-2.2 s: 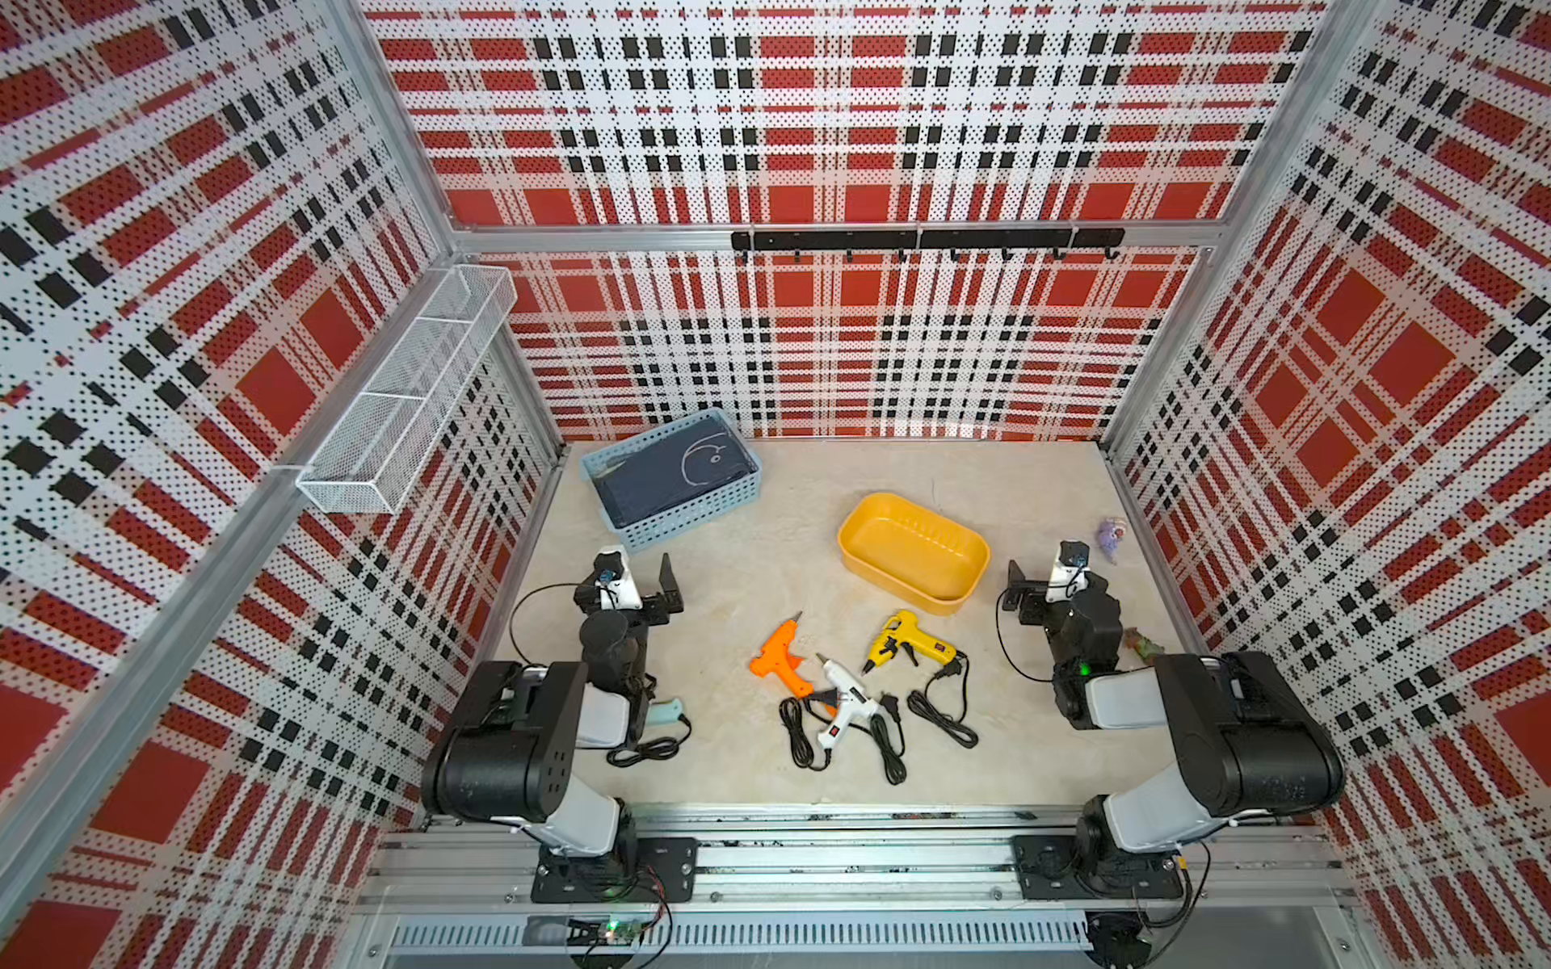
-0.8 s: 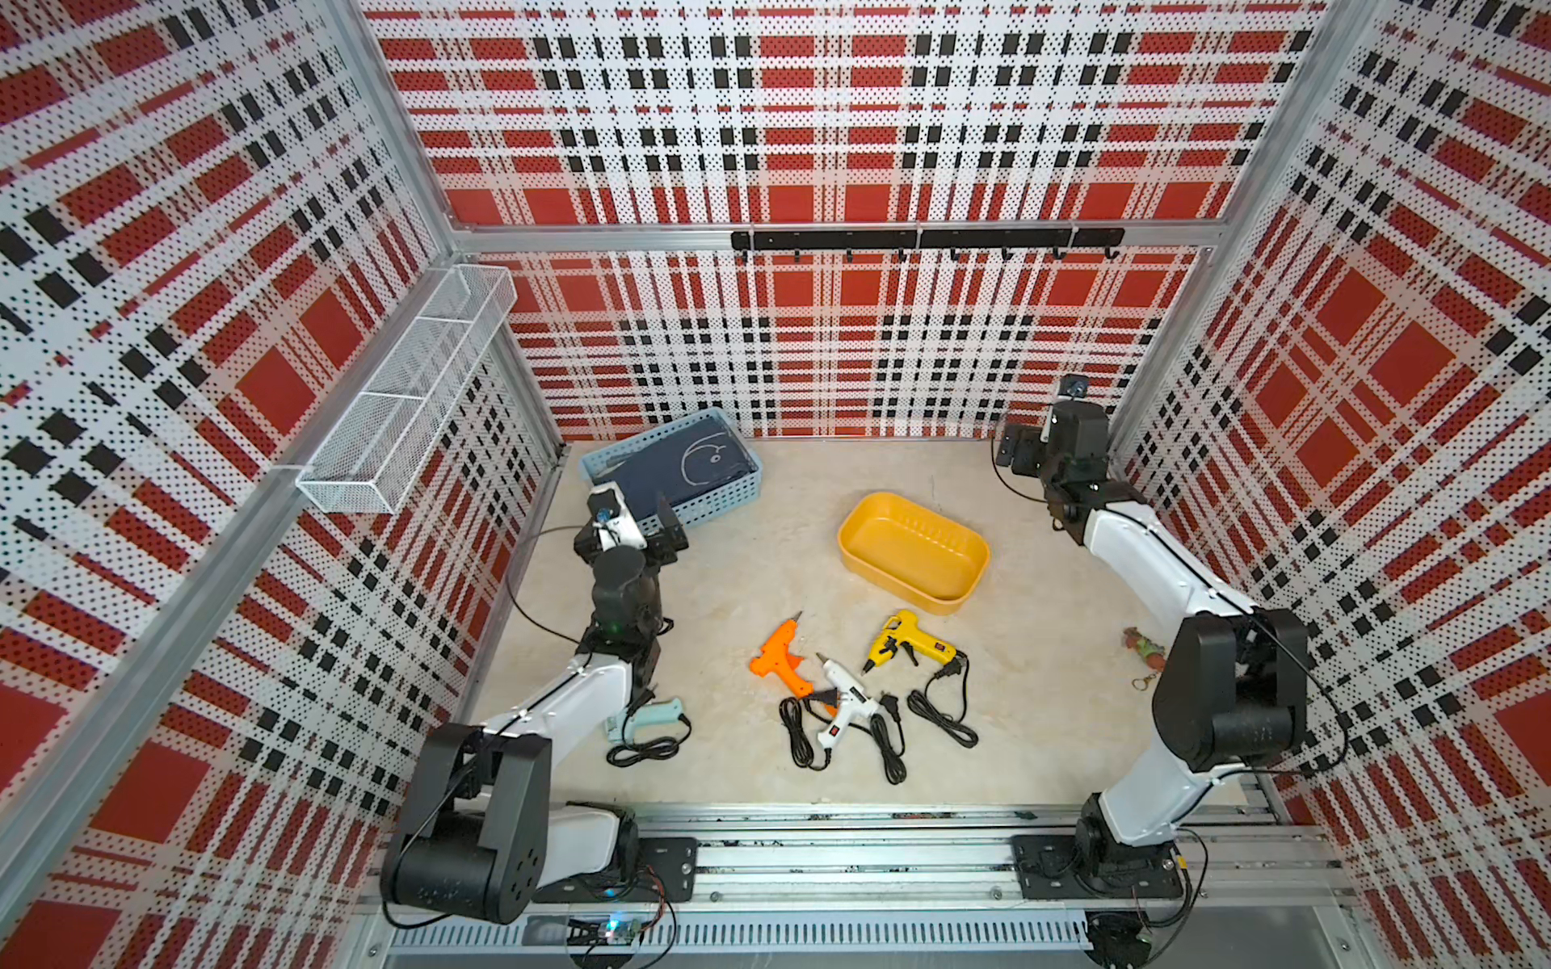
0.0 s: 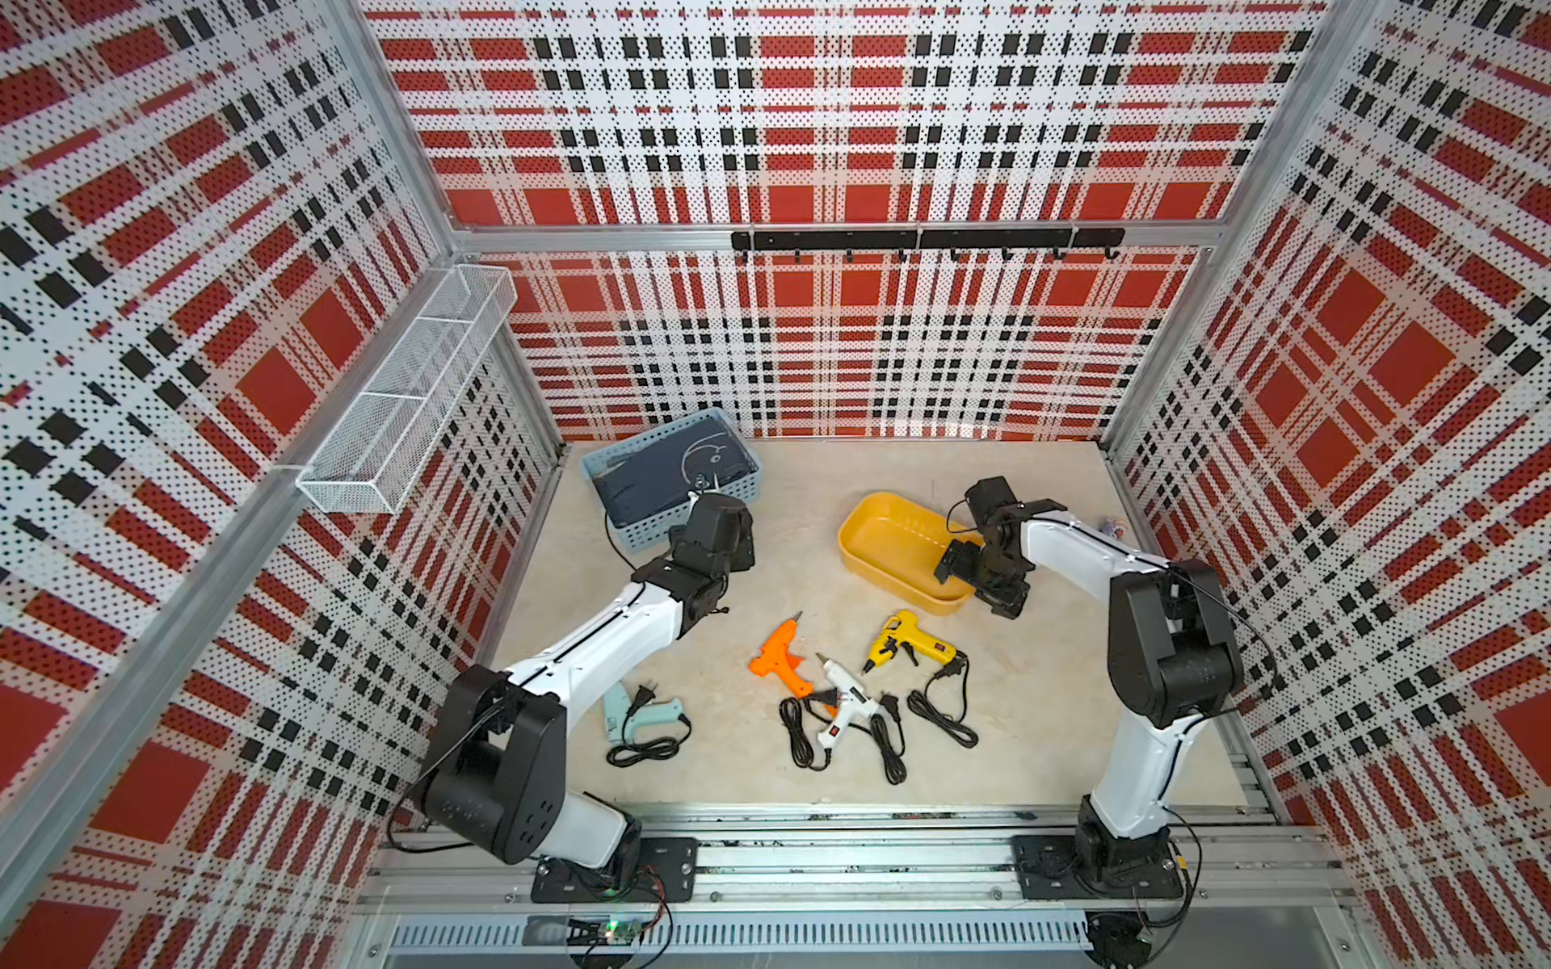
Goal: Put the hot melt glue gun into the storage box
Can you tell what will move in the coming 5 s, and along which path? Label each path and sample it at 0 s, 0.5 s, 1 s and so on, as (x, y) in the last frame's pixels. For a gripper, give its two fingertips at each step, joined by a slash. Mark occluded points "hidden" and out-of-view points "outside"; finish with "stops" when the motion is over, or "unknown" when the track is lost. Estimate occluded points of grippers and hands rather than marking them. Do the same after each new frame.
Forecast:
yellow storage box: (914, 550) (892, 538) (835, 526) (822, 553) stops
mint green glue gun: (635, 712) (635, 712) (635, 712) (635, 712) (632, 720) (613, 770) (616, 770) hidden hidden hidden (608, 746)
robot's left gripper: (696, 533)/(739, 529) (698, 524)/(719, 523) (677, 532)/(707, 528) (671, 561)/(704, 554) (648, 668)/(686, 641) (652, 744)/(673, 700) (648, 734)/(666, 673) (632, 785)/(651, 713) (638, 793)/(655, 726) (628, 802)/(641, 745) (627, 755)/(639, 724)
robot's right gripper: (945, 581)/(994, 609) (947, 563)/(958, 569) (899, 526)/(908, 526) (882, 565)/(893, 563) (883, 503)/(932, 498) (894, 516)/(944, 510) (889, 521)/(938, 517) (887, 533)/(935, 528) (892, 531)/(940, 529) (896, 528)/(943, 527) (905, 522)/(952, 524)

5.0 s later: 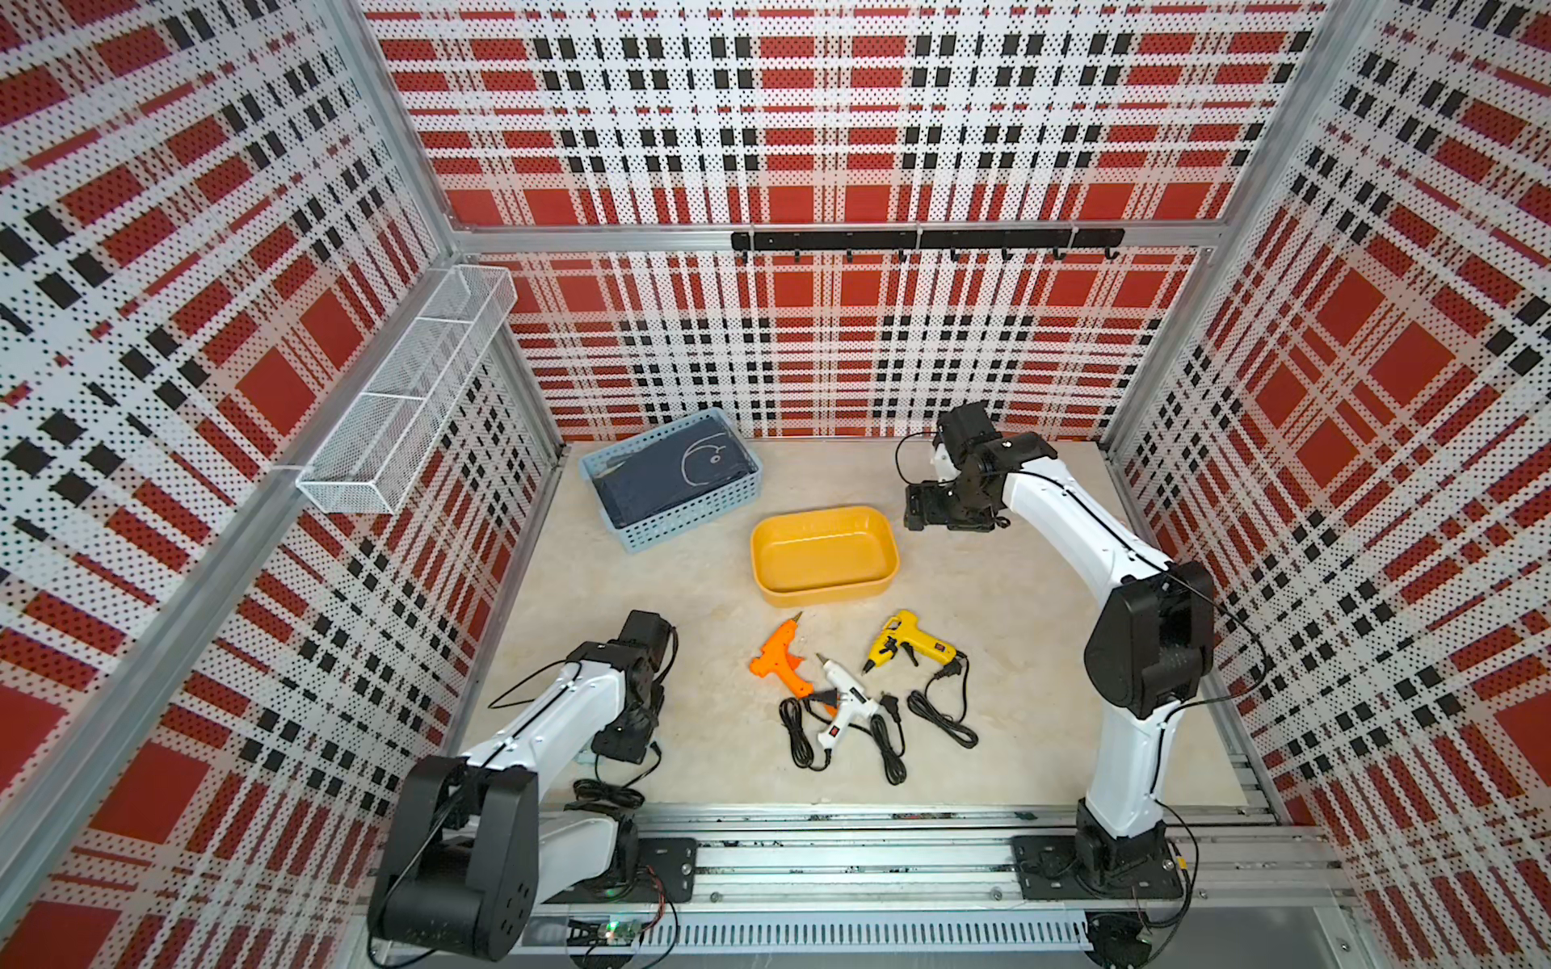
mint green glue gun: (608, 746) (669, 649) hidden hidden (839, 542) (826, 556) stops
yellow glue gun: (909, 640) (909, 640) (909, 640) (909, 640) (909, 640) (909, 640) (909, 640) (909, 640) (908, 640) (909, 637) (907, 591)
robot's left gripper: (627, 756)/(639, 724) (709, 620)/(719, 610) (749, 533)/(764, 528) (823, 499)/(838, 498) (828, 552)/(842, 553) (811, 574)/(825, 576) (806, 563)/(841, 567) (722, 508)/(760, 496) (690, 545)/(726, 529) stops
robot's right gripper: (905, 522)/(952, 524) (908, 526)/(957, 527) (912, 536)/(960, 538) (920, 552)/(969, 554) (930, 565)/(979, 568) (928, 554)/(978, 559) (913, 597)/(964, 597) (899, 641)/(947, 629) (917, 651)/(953, 632) (918, 653)/(941, 639) (924, 638)/(941, 628)

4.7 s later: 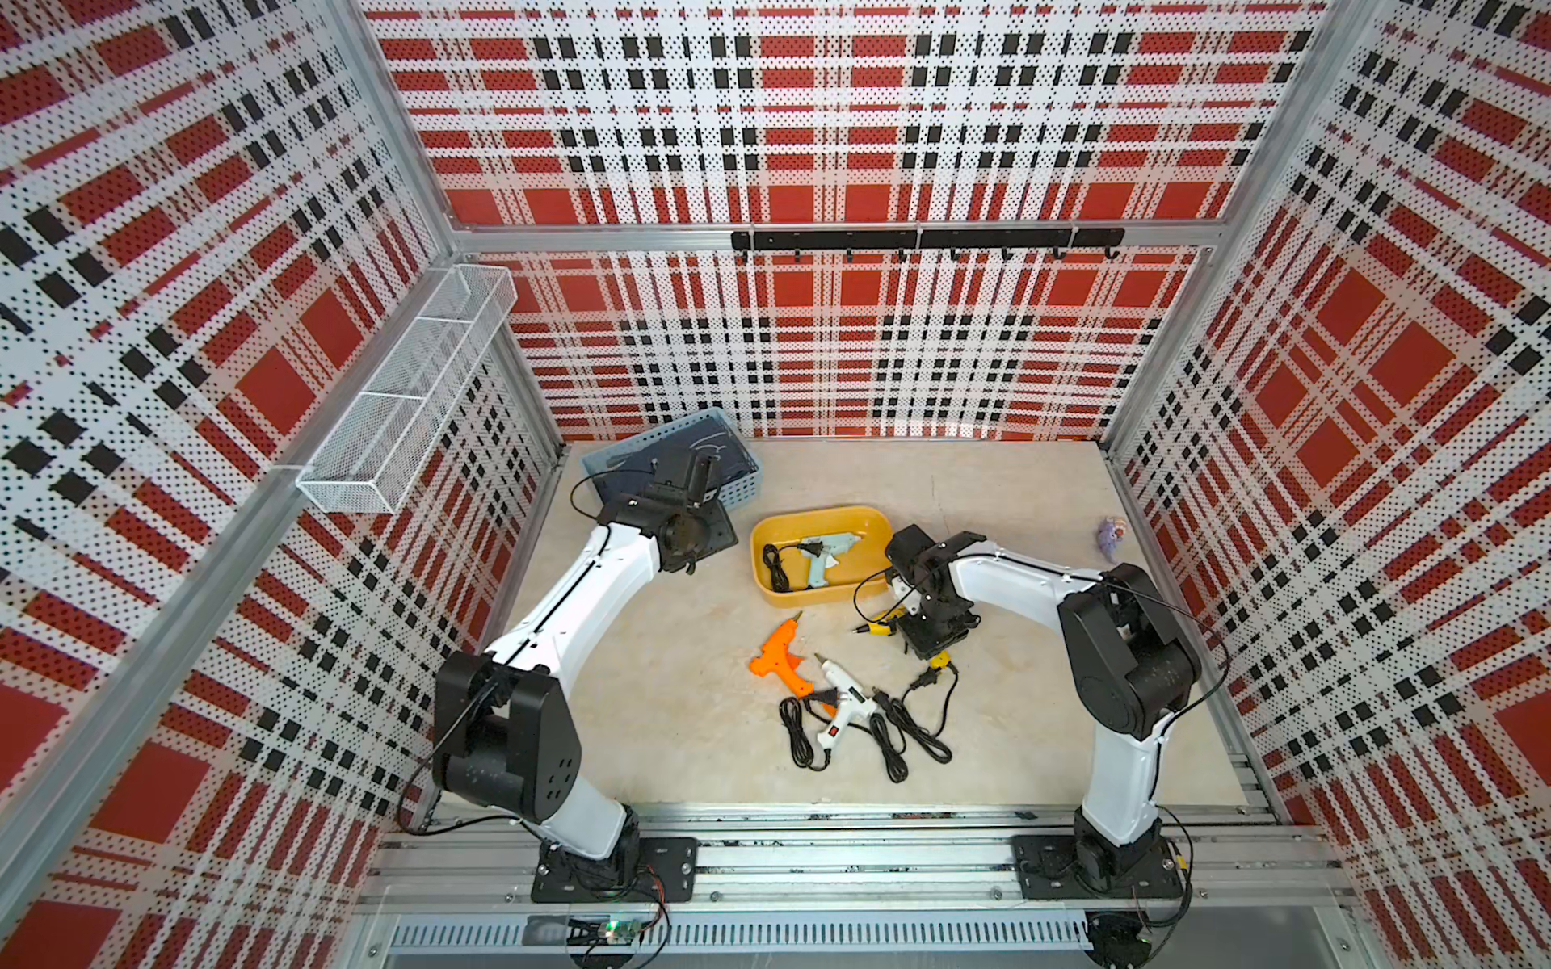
yellow glue gun: (911, 635) (904, 552) (836, 427) (824, 443) (835, 520) (844, 558) stops
robot's left gripper: (691, 547)/(725, 532) (691, 547)/(725, 531) (689, 547)/(723, 531) (665, 558)/(700, 540) (661, 564)/(696, 546) (663, 567)/(698, 550) (665, 569)/(700, 552) (700, 571)/(727, 561) (775, 646)/(813, 653) (775, 629)/(811, 639) (774, 637)/(792, 643)
robot's right gripper: (922, 654)/(937, 645) (907, 574)/(926, 567) (825, 449)/(843, 456) (811, 467)/(826, 478) (828, 530)/(842, 544) (831, 568)/(843, 584) (820, 545)/(837, 573) (816, 519)/(838, 549) (910, 500)/(941, 529) (919, 516)/(952, 543) (929, 523)/(962, 551)

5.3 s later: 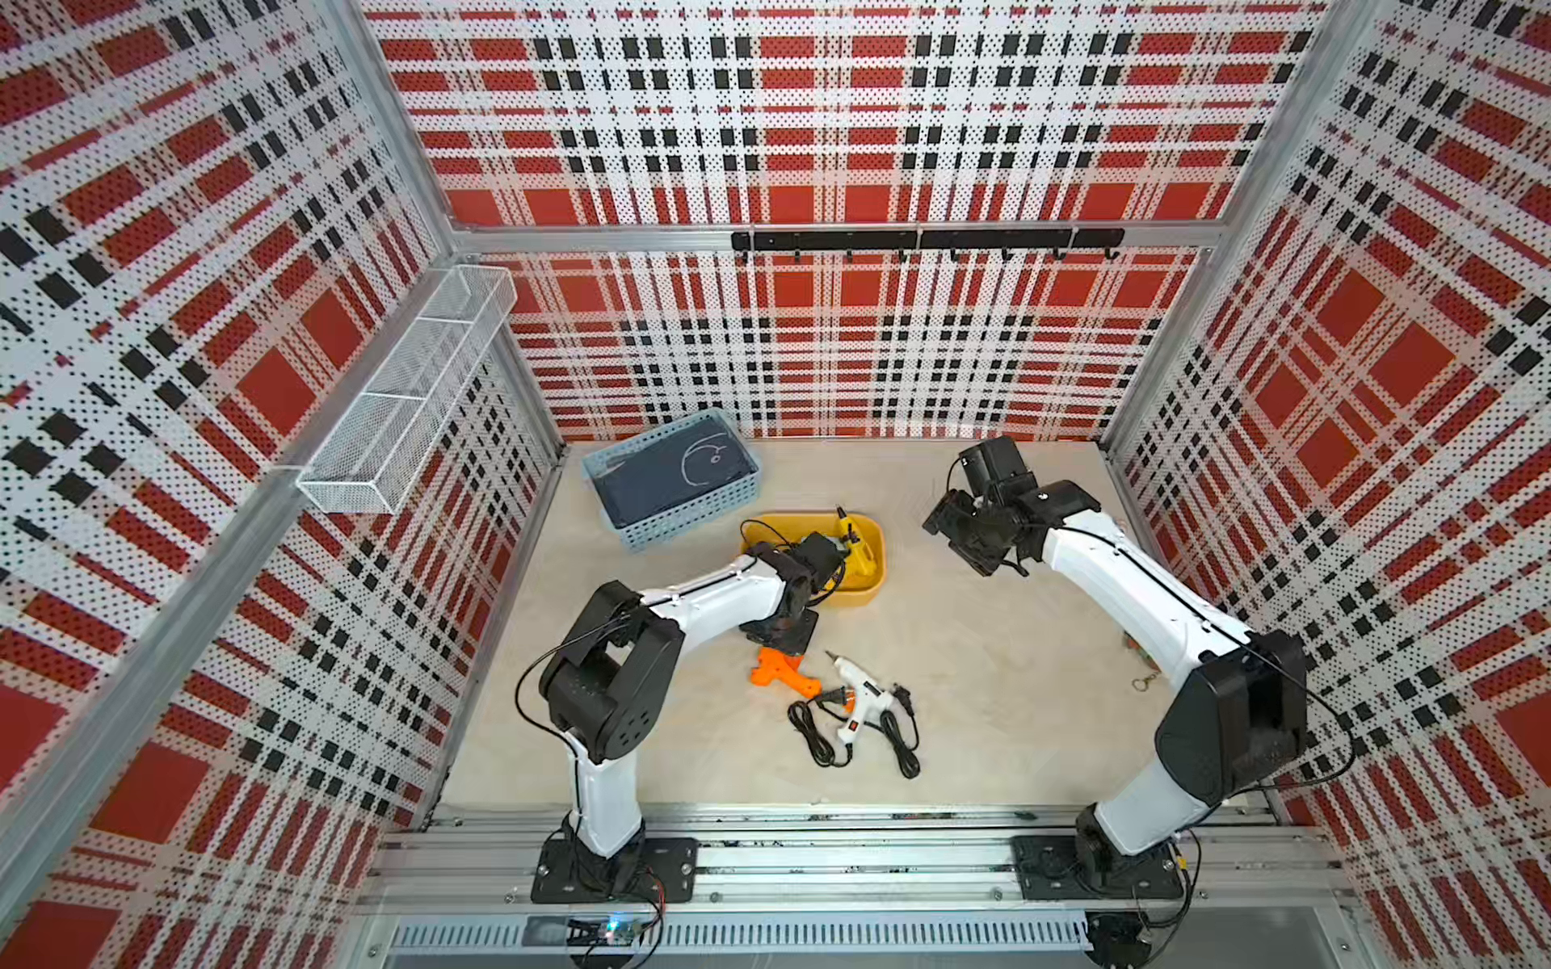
orange glue gun: (780, 664) (794, 617) (809, 598) (806, 540) (777, 435) (760, 358) (775, 461) (791, 511) (802, 540) hidden (823, 554)
robot's left gripper: (769, 637)/(786, 643) (756, 518)/(777, 523) (790, 554)/(810, 561) (766, 460)/(788, 466) (789, 420)/(802, 434) (774, 317)/(788, 333) (801, 444)/(805, 461) (820, 518)/(819, 534) (839, 536)/(839, 552) (844, 511)/(844, 511) (845, 499)/(848, 511)
robot's right gripper: (931, 524)/(964, 551) (932, 523)/(965, 550) (938, 518)/(971, 545) (935, 518)/(968, 545) (955, 539)/(988, 567) (967, 539)/(1000, 567) (978, 549)/(1011, 579) (981, 563)/(1014, 593) stops

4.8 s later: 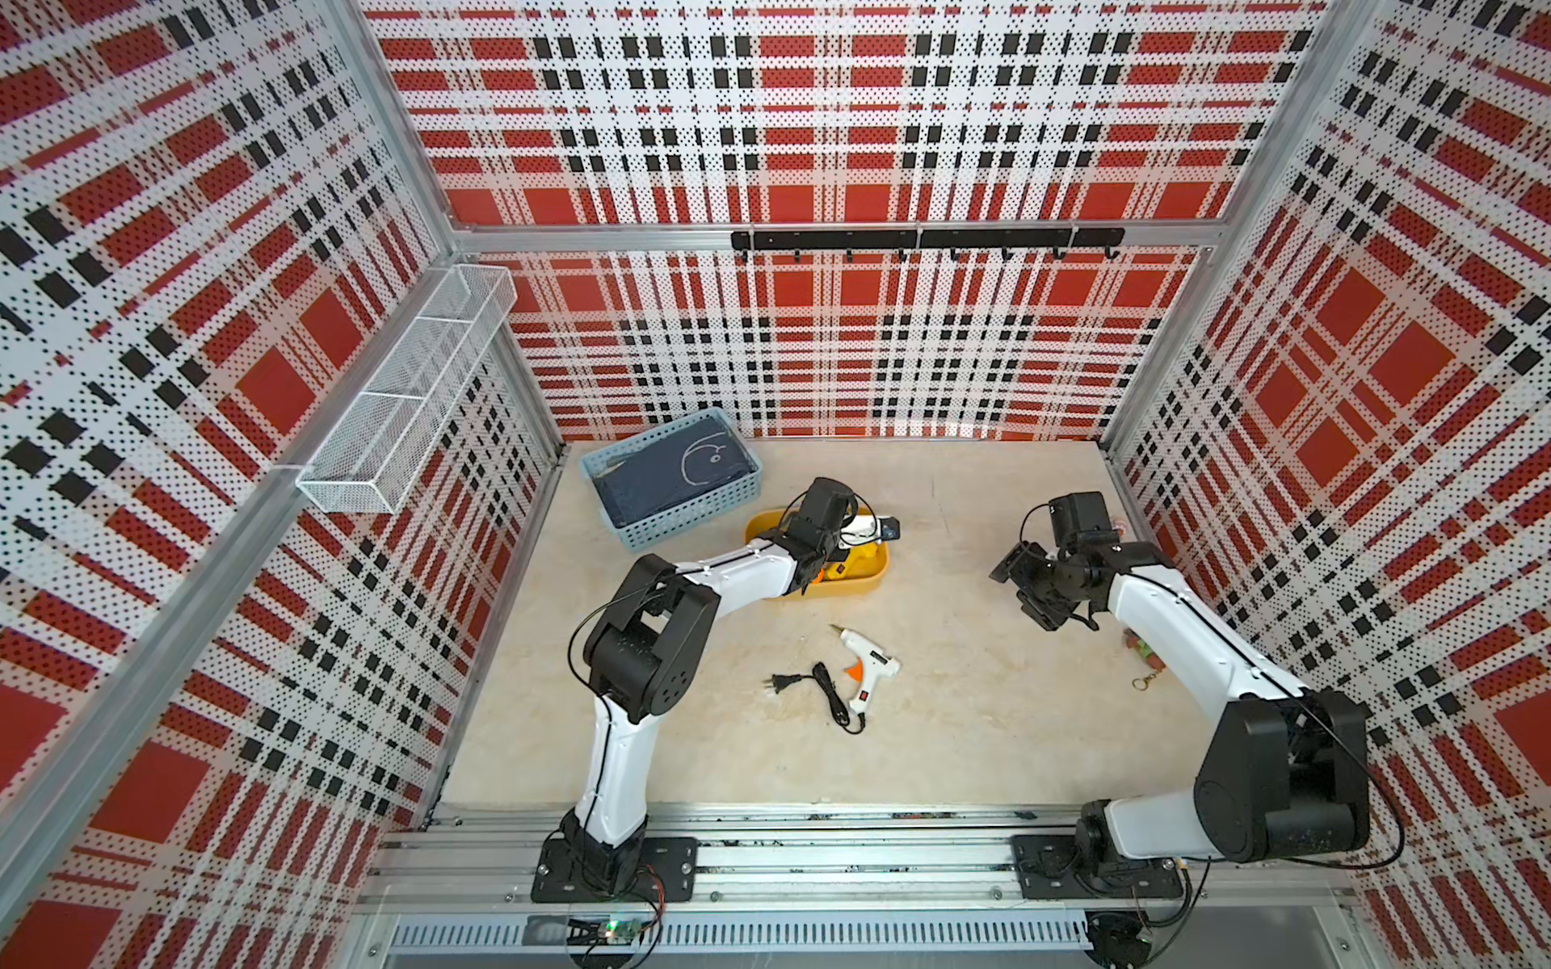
yellow storage box: (817, 552) (817, 552) (817, 552) (817, 552) (817, 552) (817, 552) (815, 552) (807, 550) (807, 550) (802, 549) (782, 542)
orange glue gun: (822, 555) (824, 552) (824, 550) (824, 547) (831, 550) (839, 526) (841, 533) (843, 547) (841, 547) (835, 545) (807, 533)
robot's left gripper: (840, 515)/(840, 515) (821, 415)/(841, 439) (791, 517)/(819, 524) (809, 563)/(834, 563) (808, 569)/(822, 570) (816, 554)/(830, 555) (813, 565)/(835, 567) (784, 542)/(838, 551) (782, 542)/(826, 546) (789, 564)/(816, 567) (774, 561)/(789, 563)
robot's right gripper: (993, 575)/(1024, 607) (934, 514)/(967, 540) (890, 536)/(926, 556) (934, 543)/(971, 567) (935, 551)/(972, 574) (934, 549)/(971, 573) (936, 556)/(972, 580) (936, 549)/(972, 573) (928, 523)/(963, 547) stops

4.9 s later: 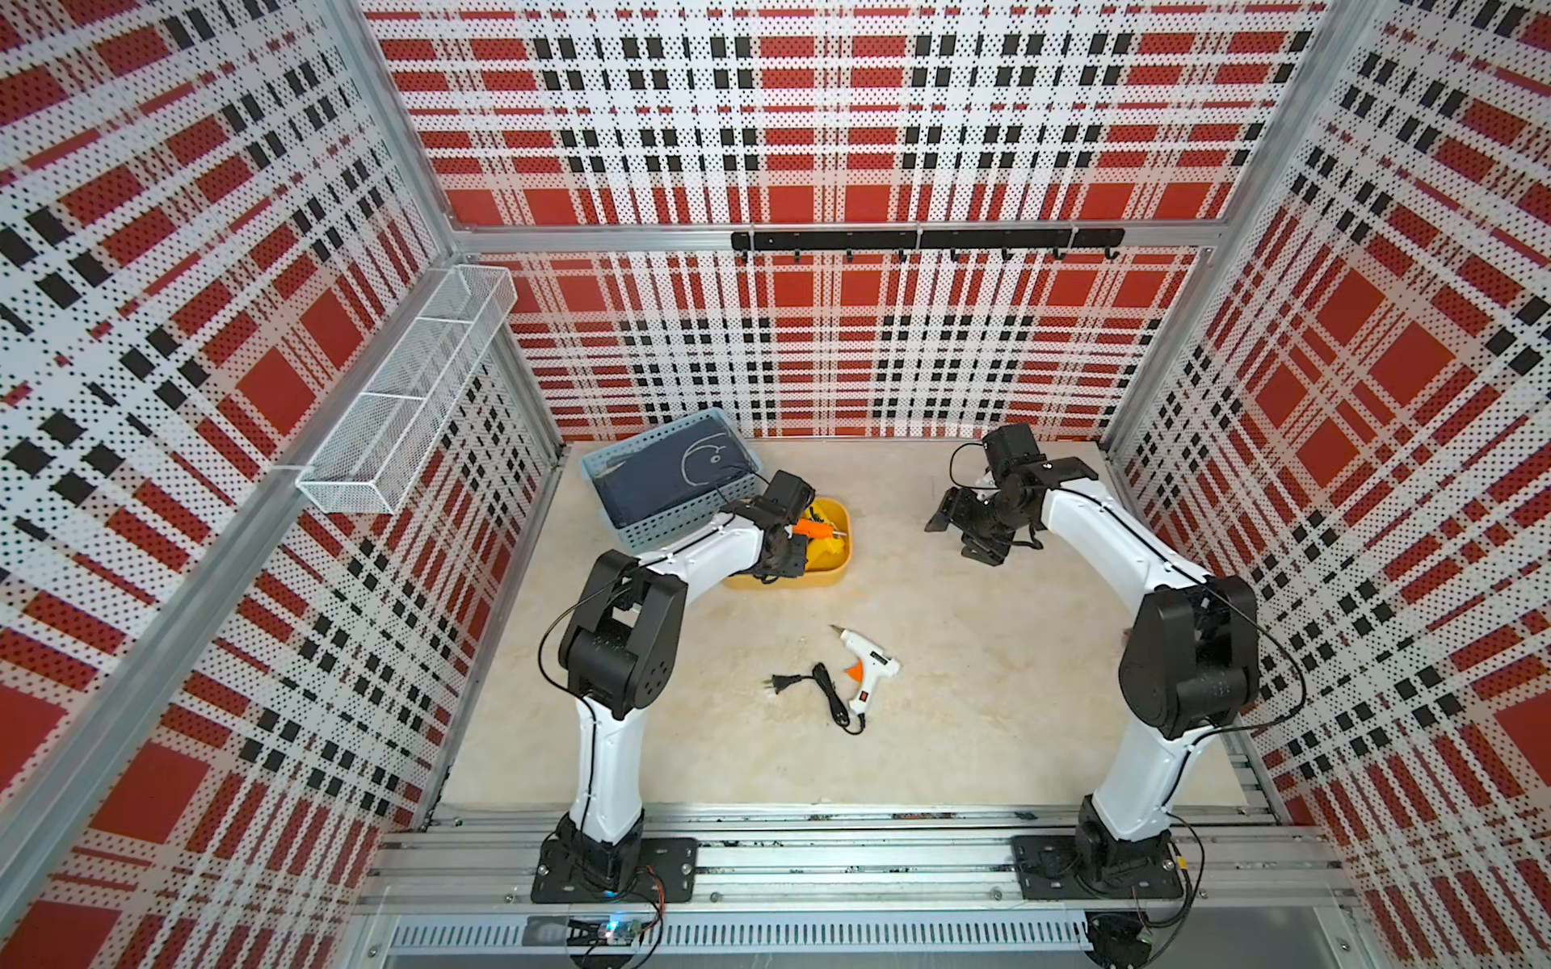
white glue gun: (868, 666) (868, 666) (868, 666) (868, 666) hidden hidden (768, 334) hidden hidden hidden (846, 526)
robot's left gripper: (773, 562)/(790, 564) (759, 557)/(813, 565) (817, 554)/(867, 570) (847, 680)/(886, 706) (853, 697)/(885, 716) (855, 679)/(866, 686) (765, 384)/(781, 384) (737, 379)/(751, 379) (749, 434)/(763, 435) (756, 477)/(768, 479) (820, 546)/(830, 550)
robot's right gripper: (927, 528)/(962, 552) (927, 530)/(963, 554) (937, 530)/(972, 555) (974, 538)/(1009, 567) (977, 555)/(1013, 582) (976, 554)/(1014, 581) (974, 537)/(1010, 565) stops

